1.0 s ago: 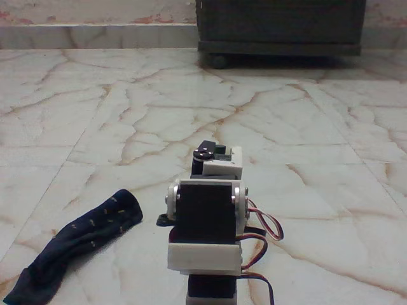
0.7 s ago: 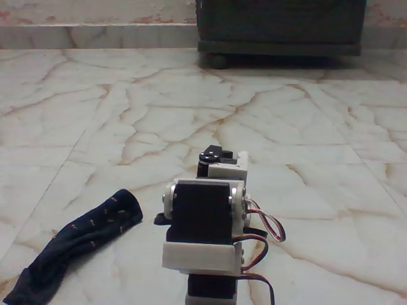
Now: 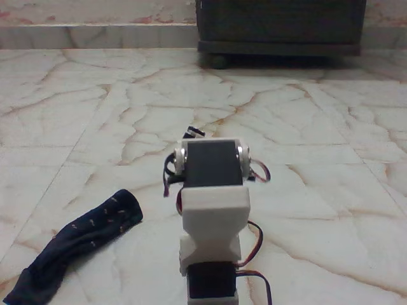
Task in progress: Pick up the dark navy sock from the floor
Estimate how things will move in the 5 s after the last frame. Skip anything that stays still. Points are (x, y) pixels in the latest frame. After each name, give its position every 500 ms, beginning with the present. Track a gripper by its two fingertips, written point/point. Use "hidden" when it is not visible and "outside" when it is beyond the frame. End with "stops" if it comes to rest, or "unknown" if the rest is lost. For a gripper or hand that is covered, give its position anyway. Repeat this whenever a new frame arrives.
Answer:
dark navy sock: (74, 245) (74, 245) (74, 245) (73, 246) (72, 247) (73, 247) (108, 228) (172, 190) (229, 161) (232, 160) (234, 159)
gripper: (206, 162)/(206, 162) (154, 201)/(154, 201) (115, 251)/(108, 244) (86, 271)/(79, 264) (75, 280)/(71, 275) (73, 278)/(73, 278) (106, 235)/(106, 235) (176, 180)/(175, 179) (222, 154)/(222, 154) (228, 142)/(228, 142) (221, 141)/(221, 141)

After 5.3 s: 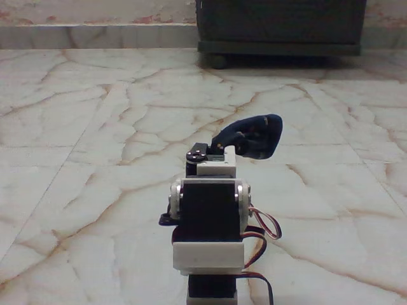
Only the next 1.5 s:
dark navy sock: (235, 158) (245, 165) stops
gripper: (221, 142)/(221, 142) (231, 148)/(231, 148) stops

